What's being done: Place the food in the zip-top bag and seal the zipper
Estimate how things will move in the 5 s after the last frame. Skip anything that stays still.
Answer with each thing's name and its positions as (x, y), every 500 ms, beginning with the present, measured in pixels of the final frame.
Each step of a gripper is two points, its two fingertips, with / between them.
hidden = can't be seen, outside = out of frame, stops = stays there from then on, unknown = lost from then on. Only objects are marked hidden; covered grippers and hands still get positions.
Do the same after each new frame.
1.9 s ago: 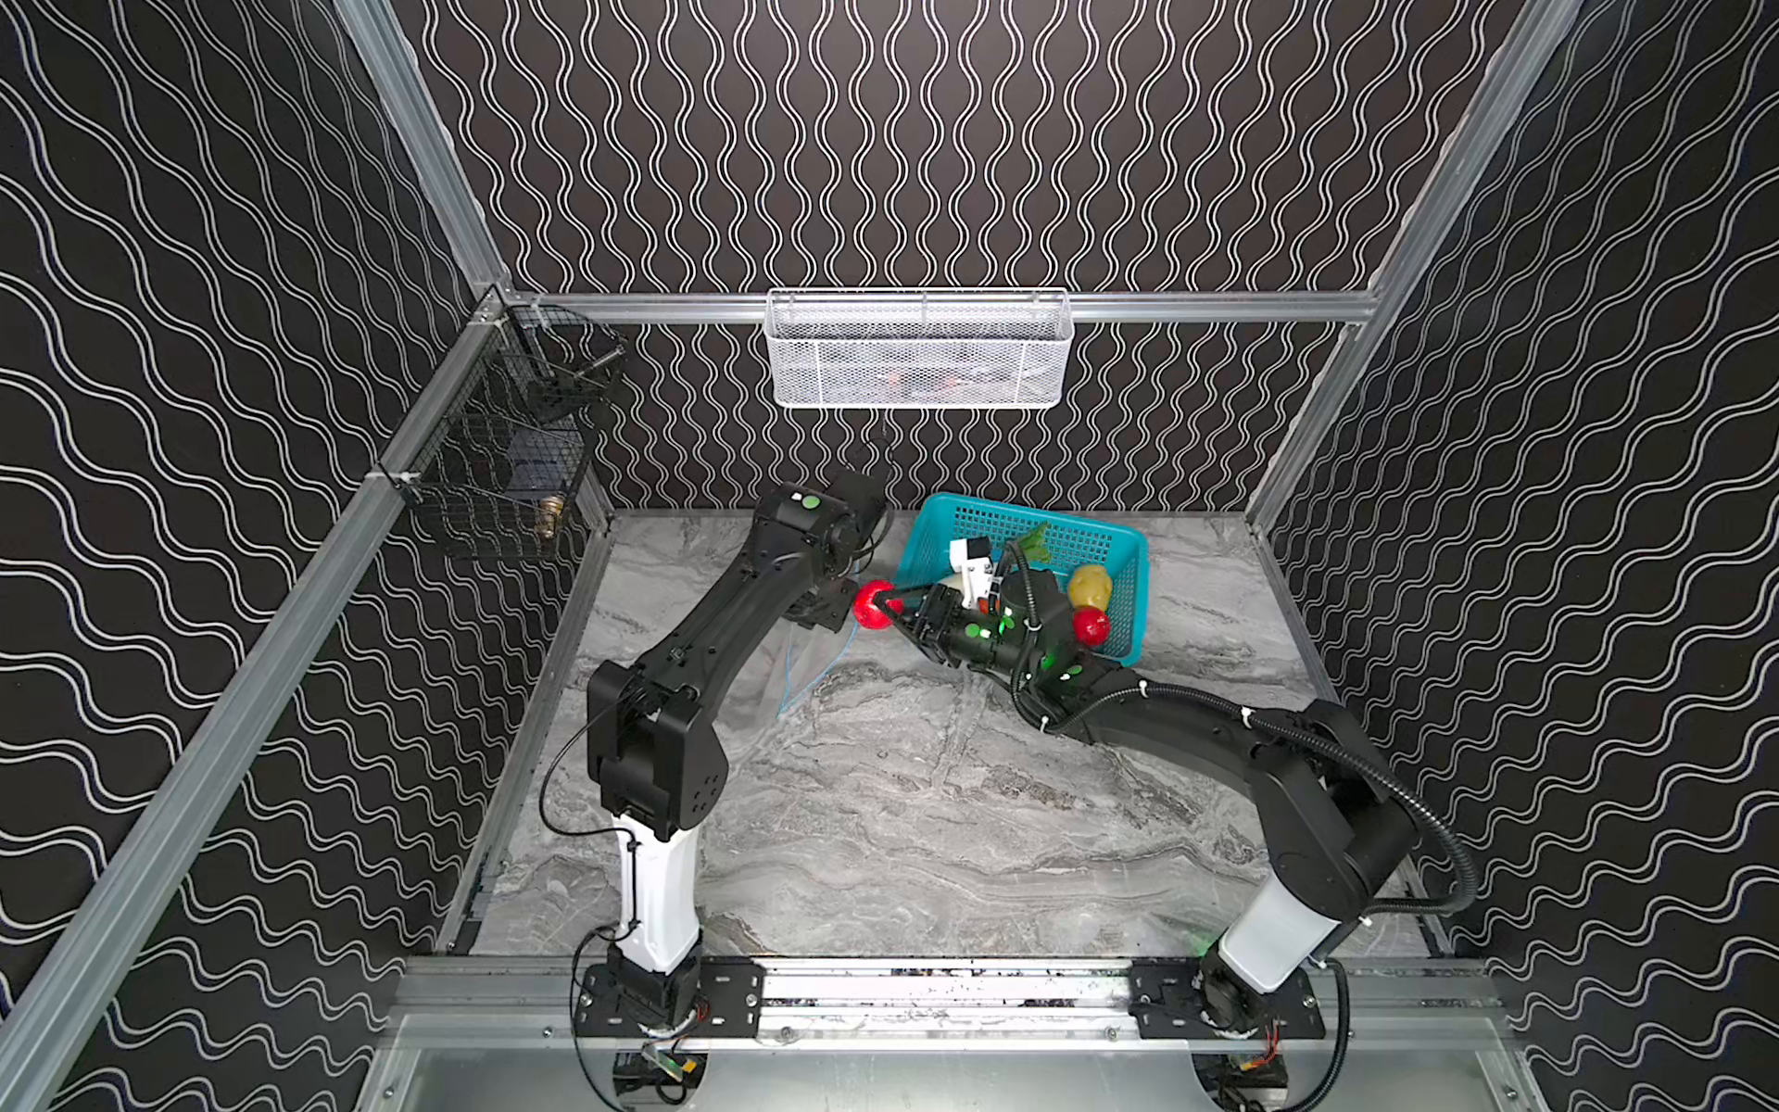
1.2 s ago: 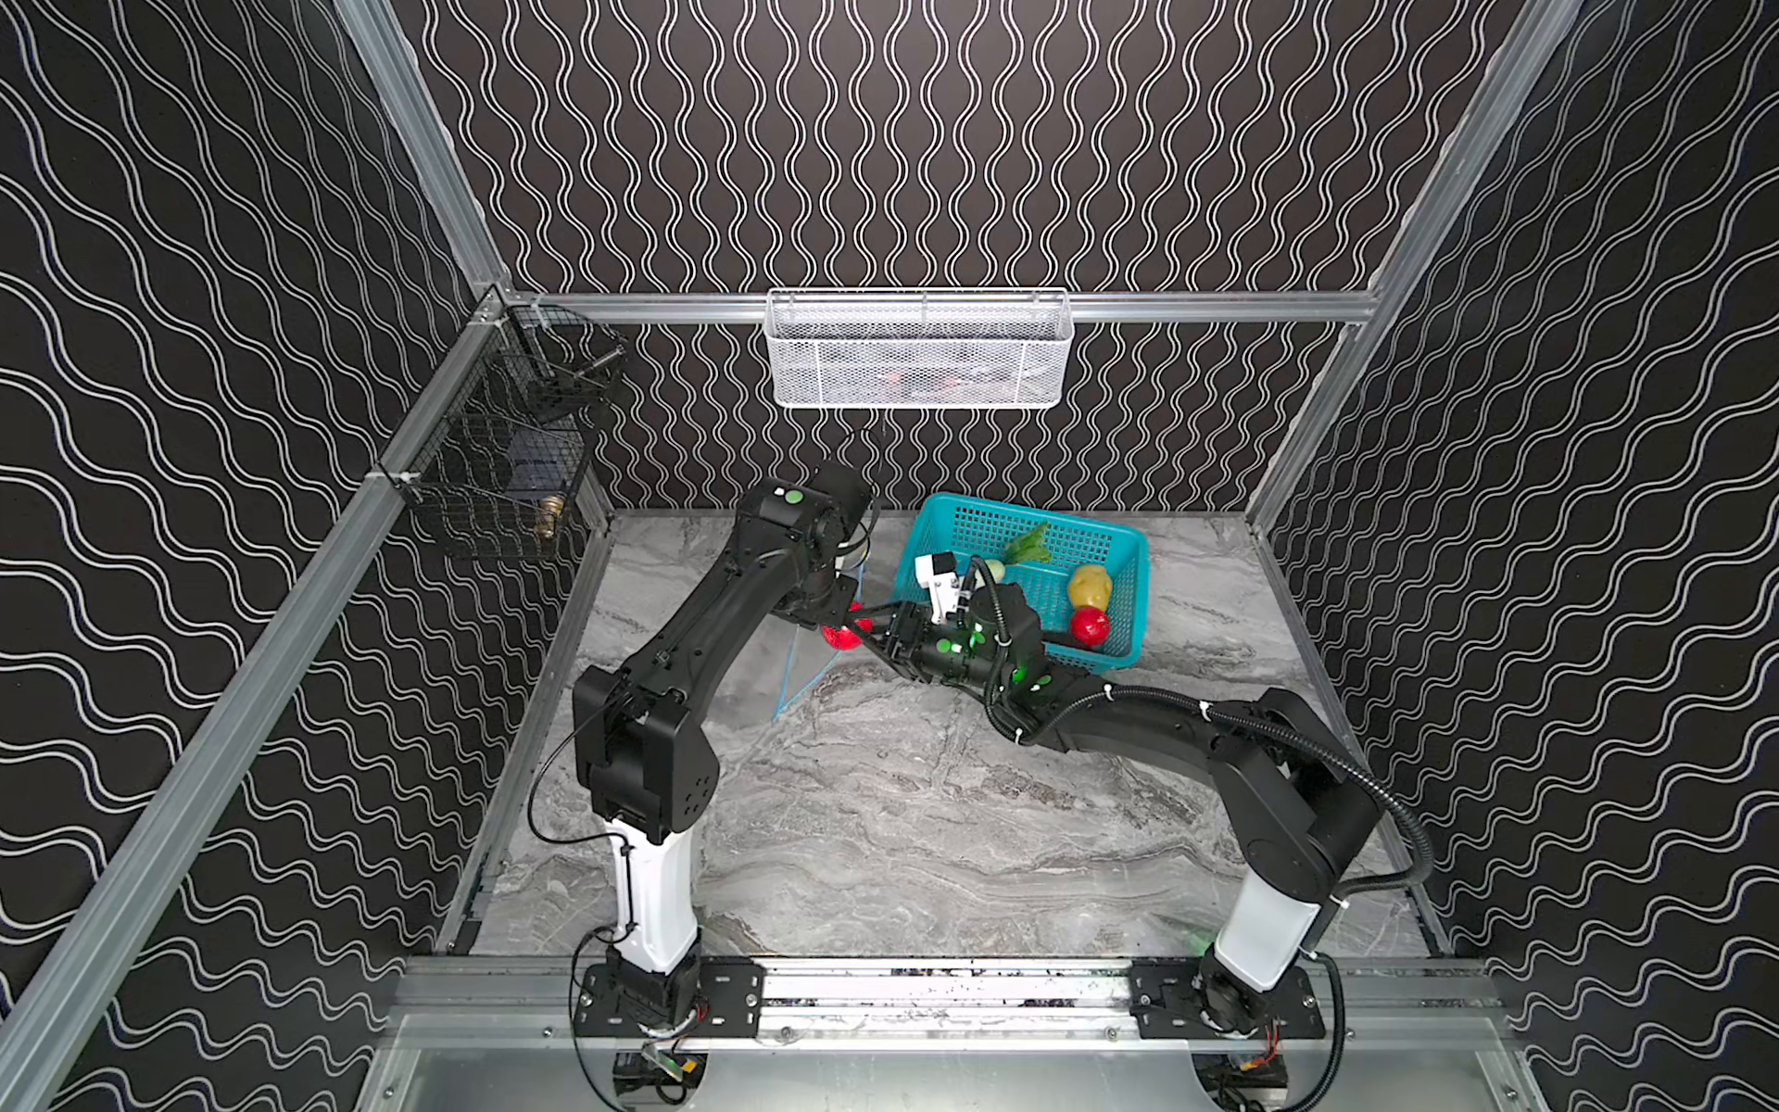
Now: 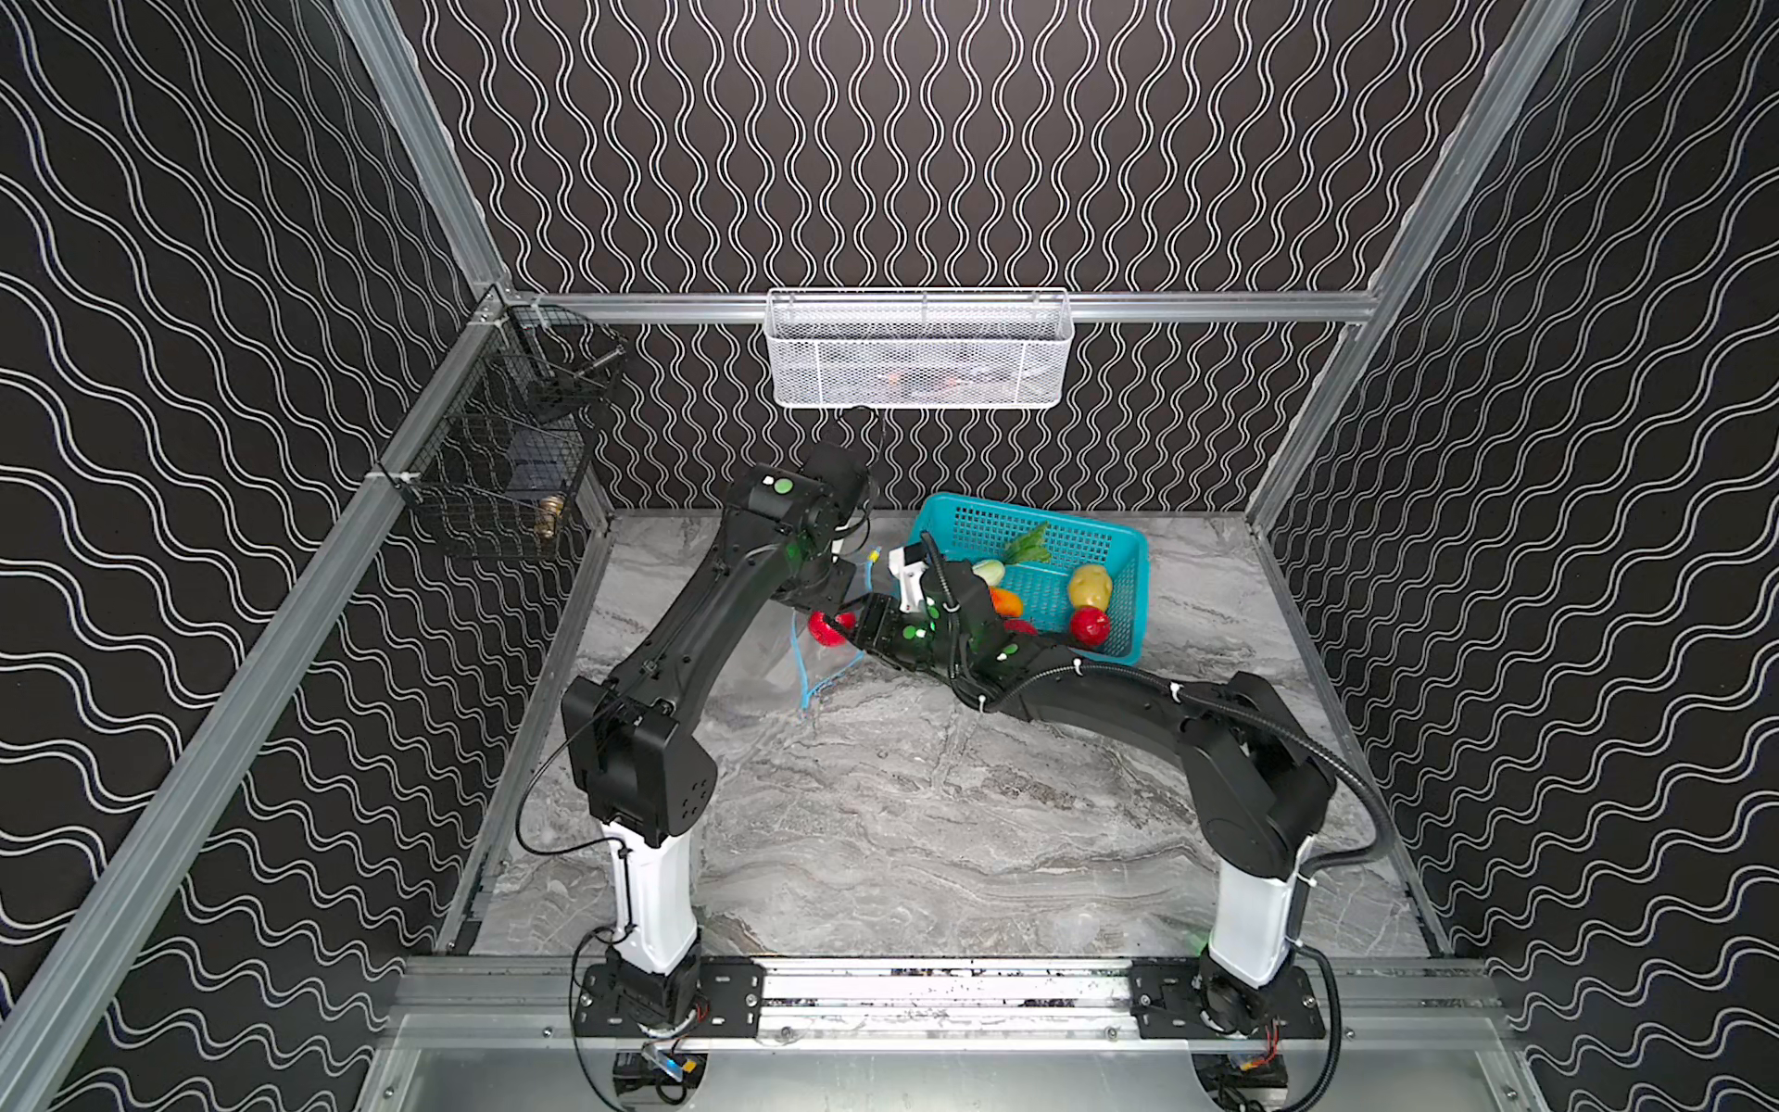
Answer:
small red fruit: (826, 625) (816, 618) (815, 610) (822, 608) (832, 612) (839, 618) (840, 625) (822, 638) (782, 646) hidden hidden
clear zip-top bag with blue zipper: (781, 642) (781, 629) (781, 620) (783, 620) (785, 624) (787, 625) (787, 626) (793, 628) (797, 618) (786, 596) (780, 594)

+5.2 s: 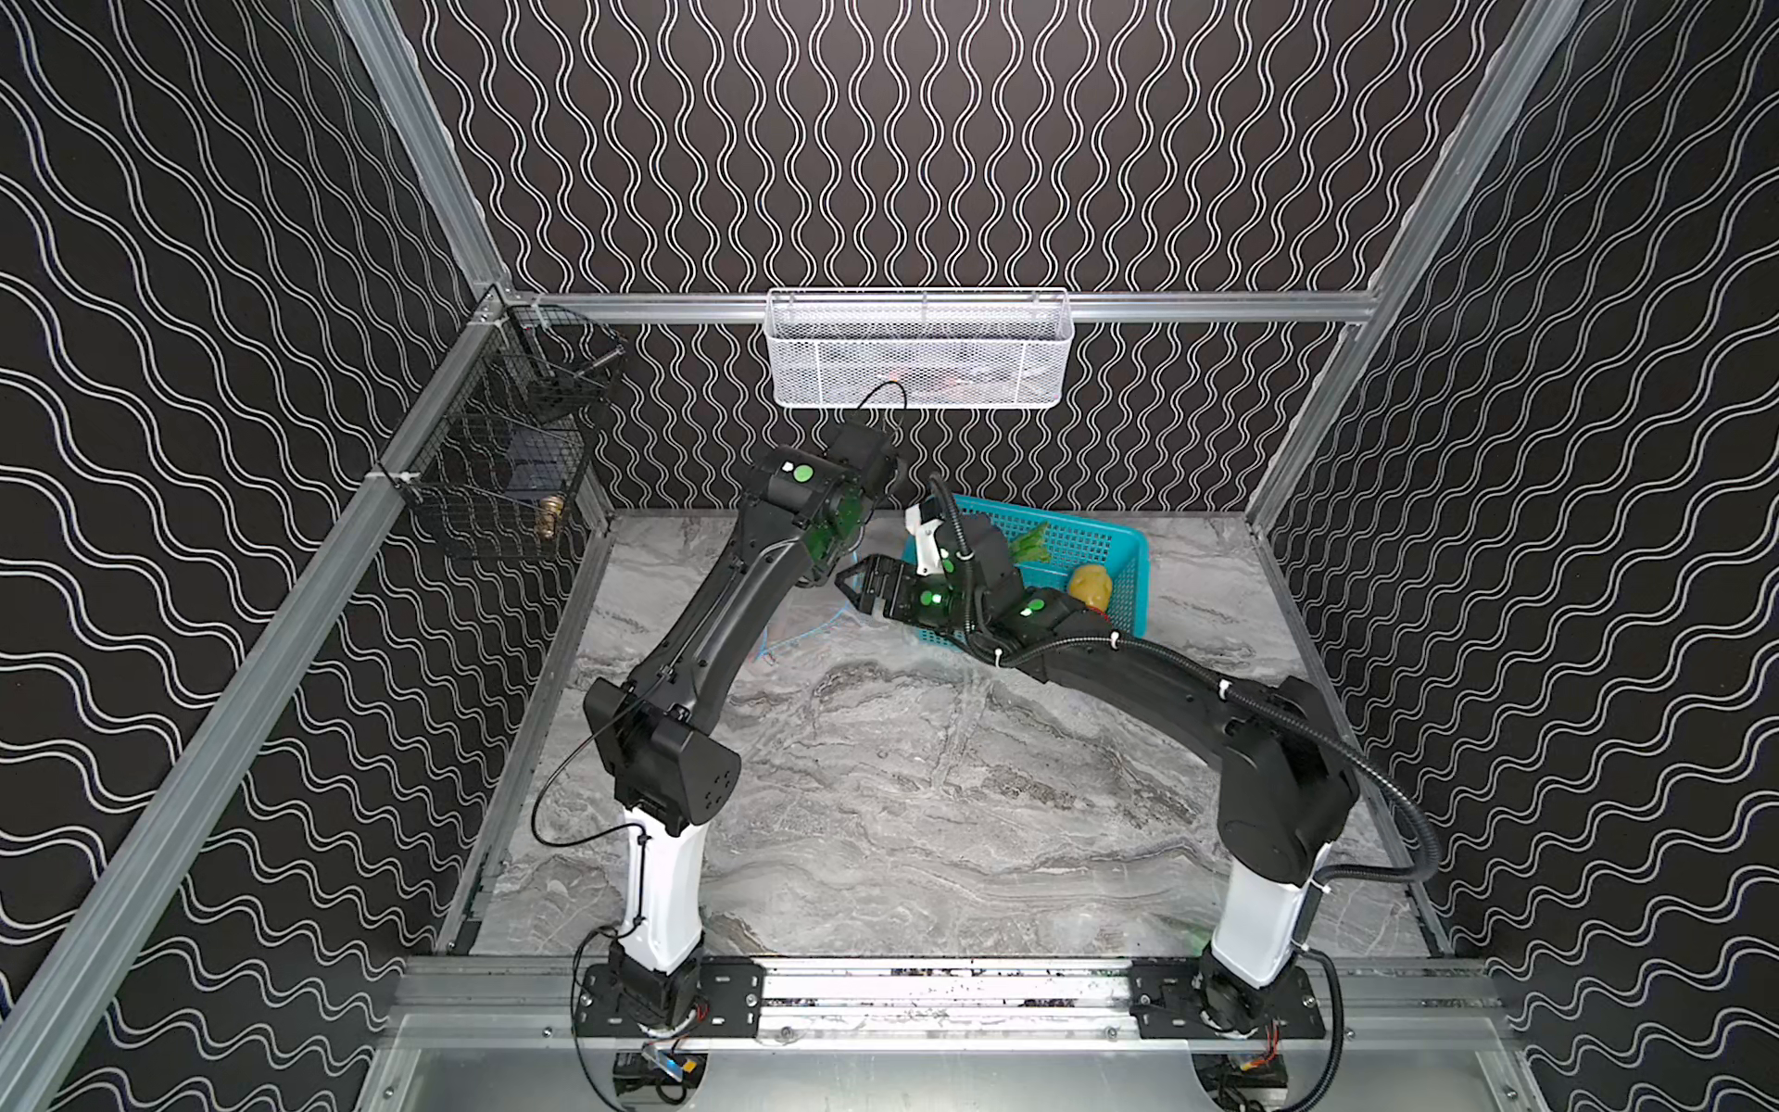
right gripper: (834, 587)/(848, 564) (880, 573)/(894, 553) (940, 578)/(953, 558) (980, 591)/(997, 574) (987, 610)/(1021, 610) (993, 621)/(1038, 625) (998, 627)/(1047, 633) (1002, 628)/(1048, 634) (1008, 625)/(1050, 634) (1018, 619)/(1052, 634) (1026, 614)/(1055, 632)

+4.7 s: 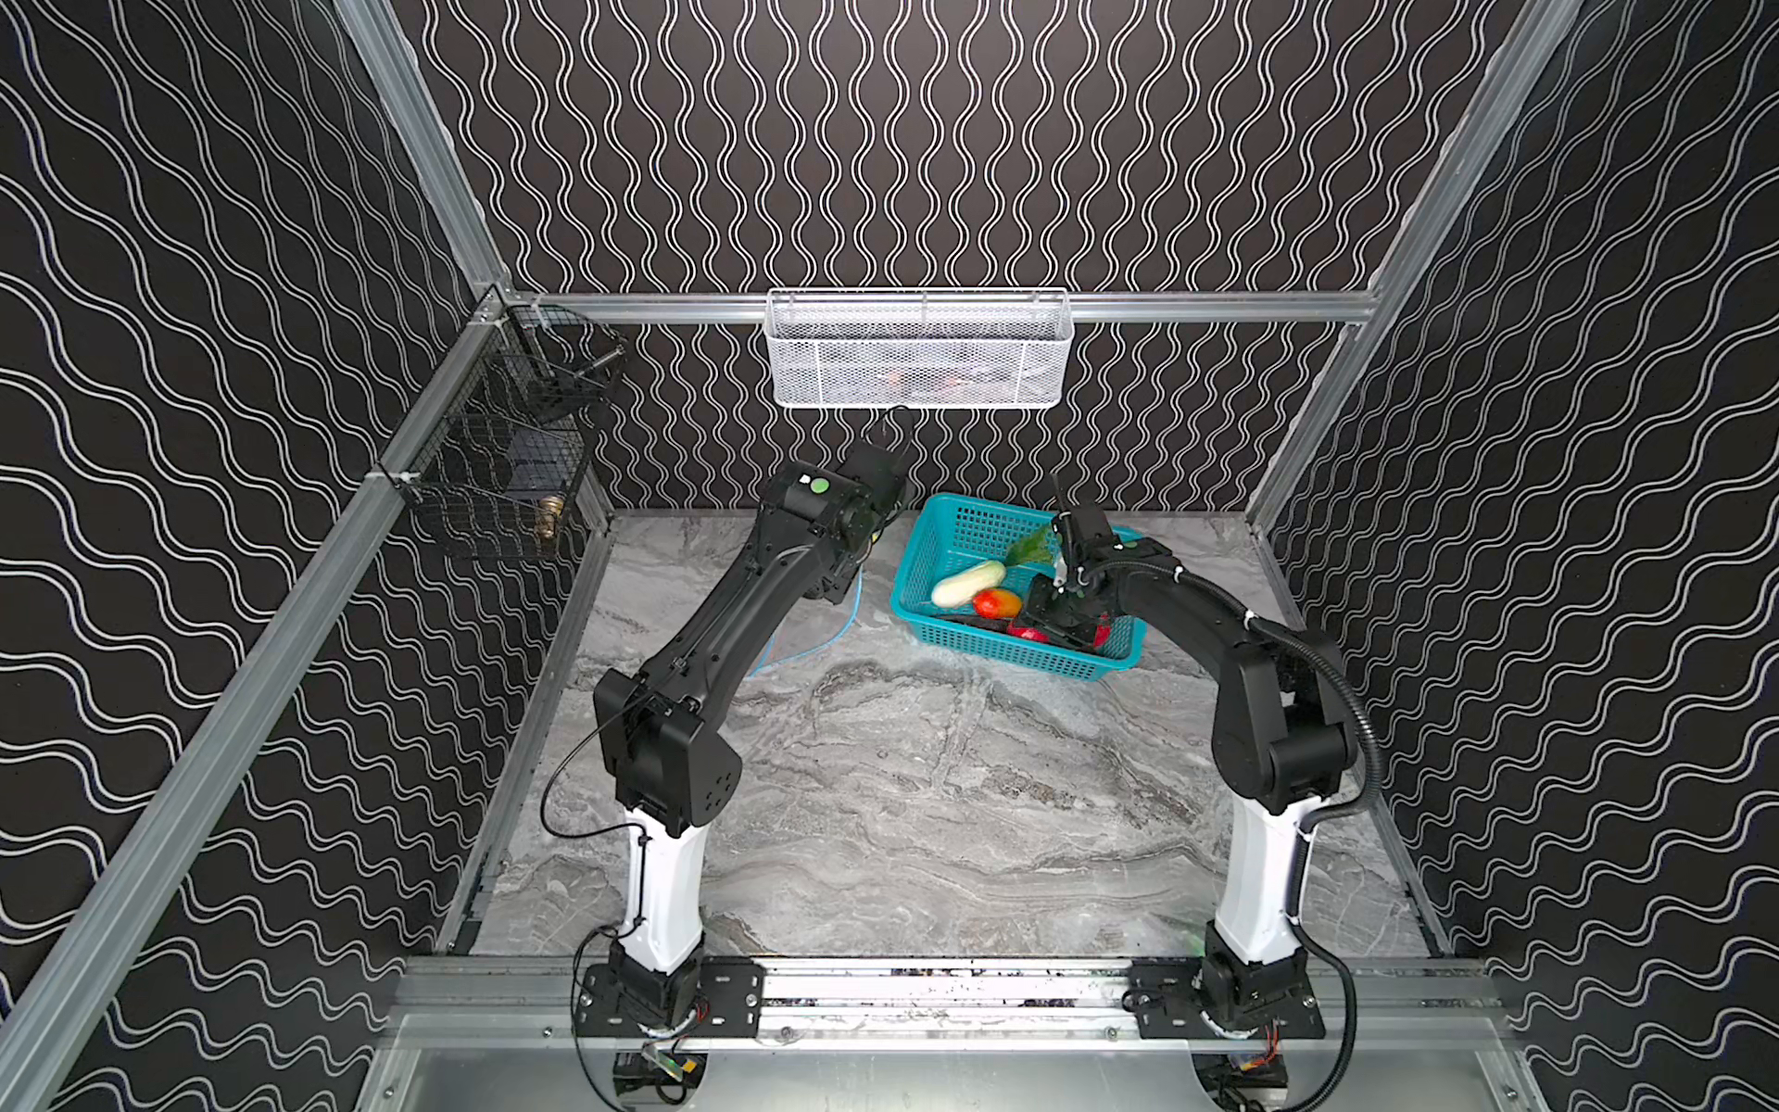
red apple: (1031, 631) (1037, 628) (1034, 620) (1031, 612) (1028, 603) (1007, 599) (970, 601) (929, 605) (896, 609) (866, 614) (842, 616)
right gripper: (1023, 617)/(1054, 634) (1028, 612)/(1056, 631) (1028, 606)/(1051, 614) (1028, 600)/(1045, 598) (1028, 595)/(1040, 581) (1007, 593)/(1018, 579) (970, 595)/(982, 582) (931, 599)/(943, 585) (899, 604)/(910, 590) (869, 609)/(880, 595) (843, 610)/(855, 596)

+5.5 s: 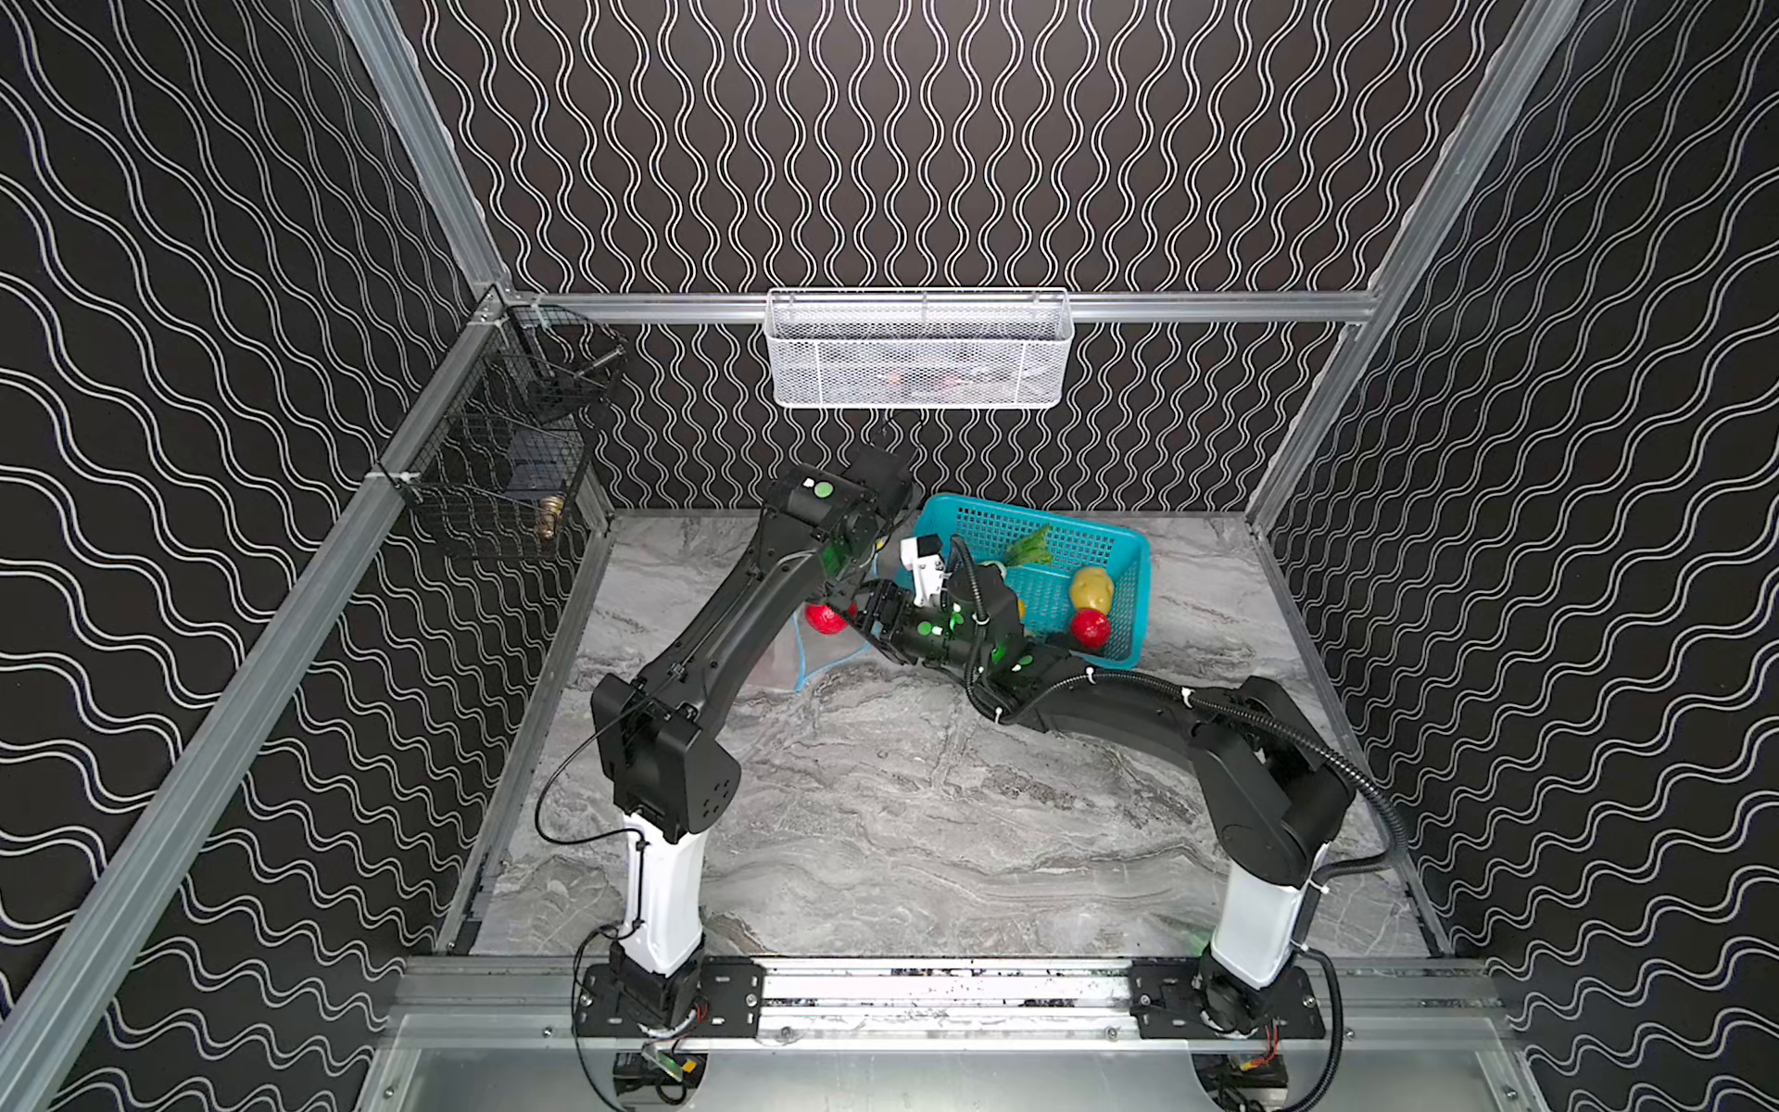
red apple: (826, 612) (831, 625) (840, 628) (841, 628) (840, 627) (823, 622) (829, 625) (848, 641) (833, 648) (773, 641) (759, 639)
right gripper: (826, 606)/(840, 592) (831, 617)/(842, 603) (837, 620)/(851, 606) (838, 620)/(852, 606) (838, 619)/(852, 605) (823, 618)/(837, 603) (829, 625)/(843, 609) (848, 644)/(862, 626) (861, 653)/(876, 635) (873, 639)/(890, 622) (892, 622)/(906, 605)

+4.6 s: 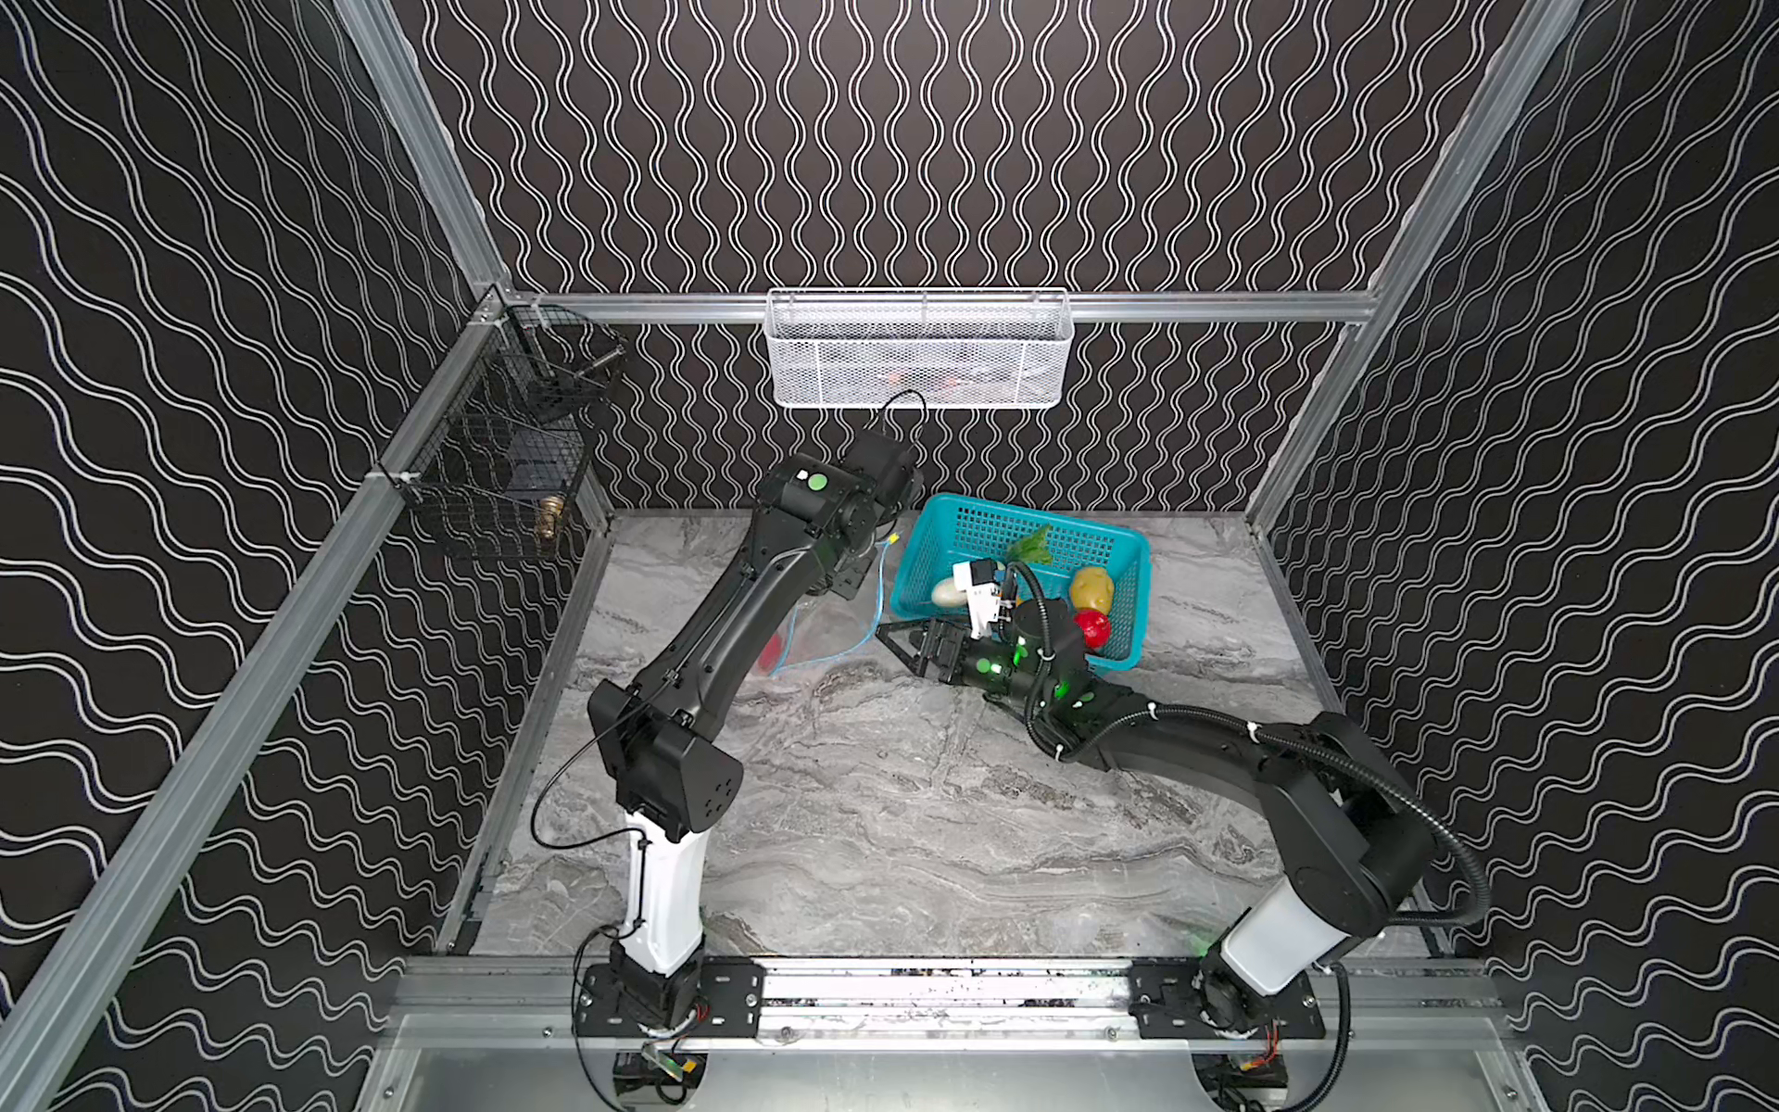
right gripper: (876, 637)/(892, 620) (898, 615)/(912, 598) (925, 587)/(938, 570) (941, 580)/(956, 563) (943, 591)/(963, 574) (945, 601)/(967, 582) (949, 604)/(970, 582) (955, 605)/(970, 578) (952, 613)/(957, 578) (952, 612)/(952, 577) (958, 599)/(956, 565)

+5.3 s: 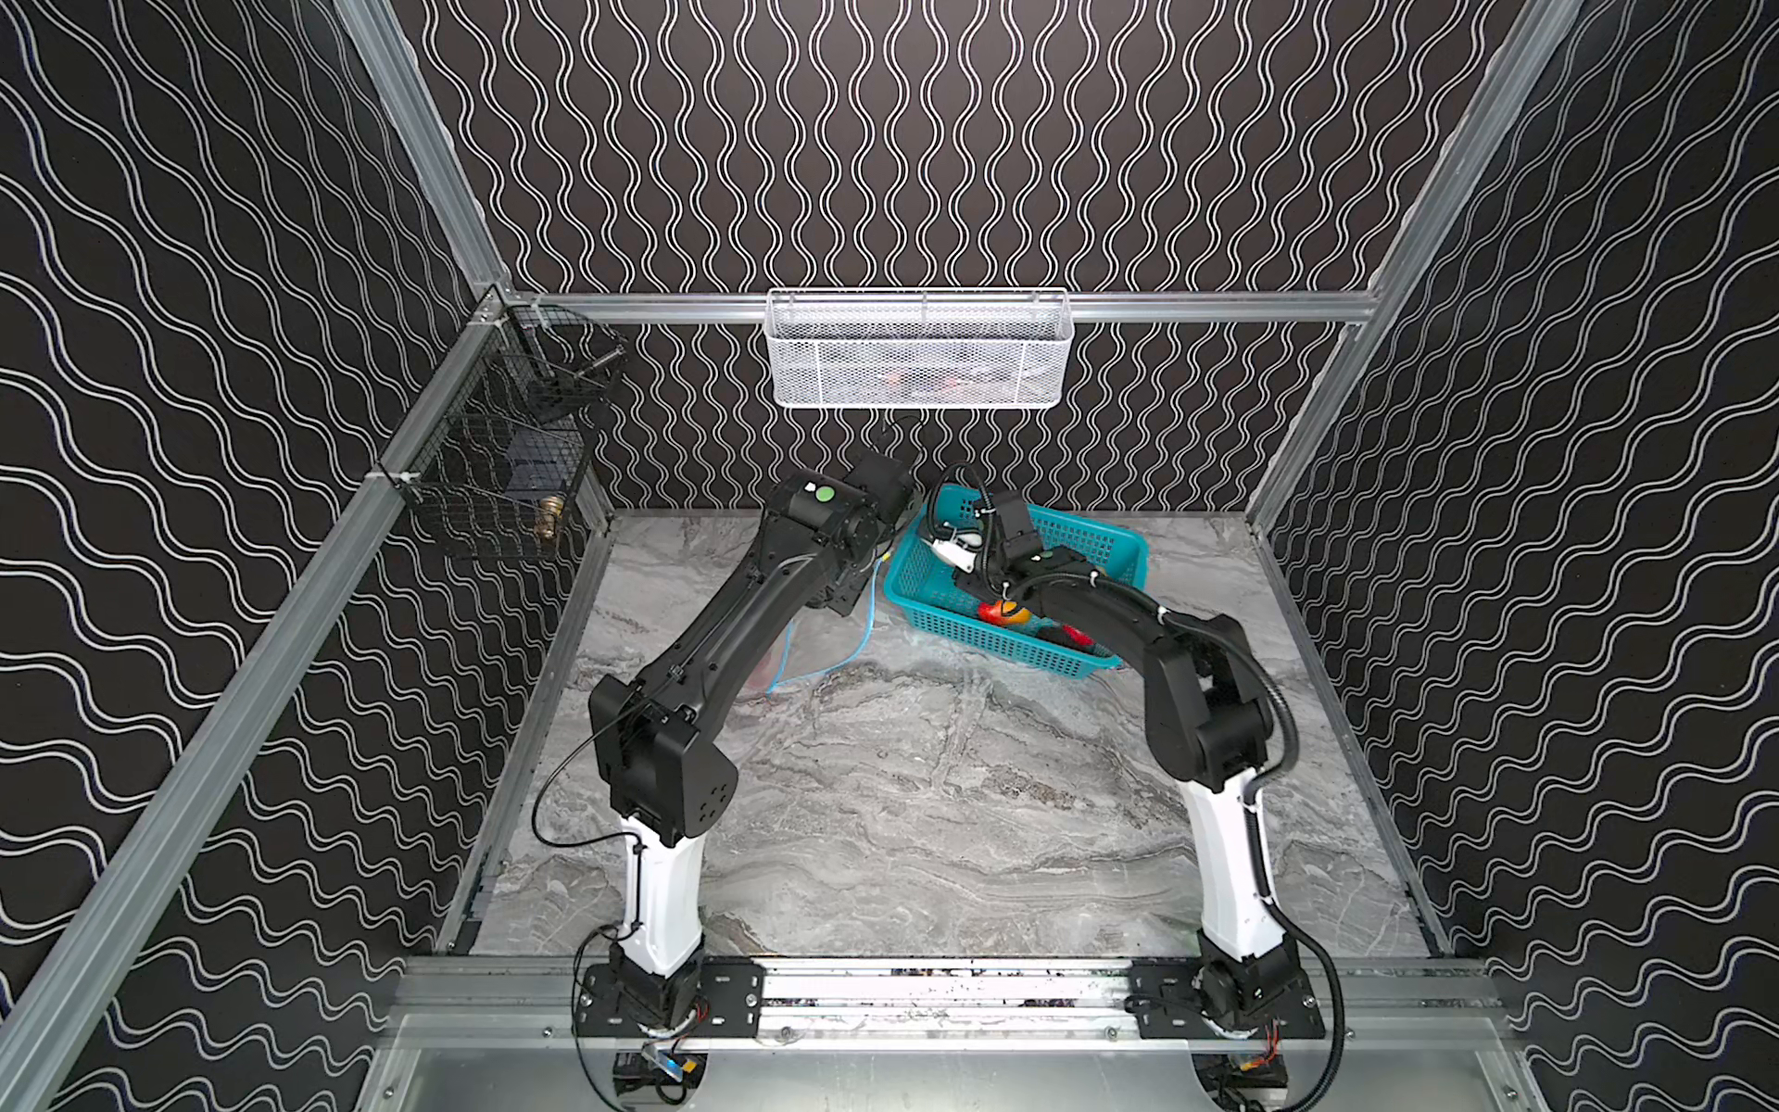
white radish with green leaves: (978, 556) (981, 542) (993, 529) (1005, 515) (1014, 512) (1015, 512) (997, 512) (975, 513) (948, 516) (920, 527) (894, 549)
right gripper: (965, 584)/(965, 550) (967, 564)/(978, 531) (977, 541)/(995, 522) (986, 519)/(1011, 512) (992, 507)/(1020, 506) (997, 501)/(1025, 506) (986, 502)/(1014, 508) (968, 505)/(995, 510) (944, 508)/(969, 513) (917, 519)/(942, 524) (891, 539)/(916, 544)

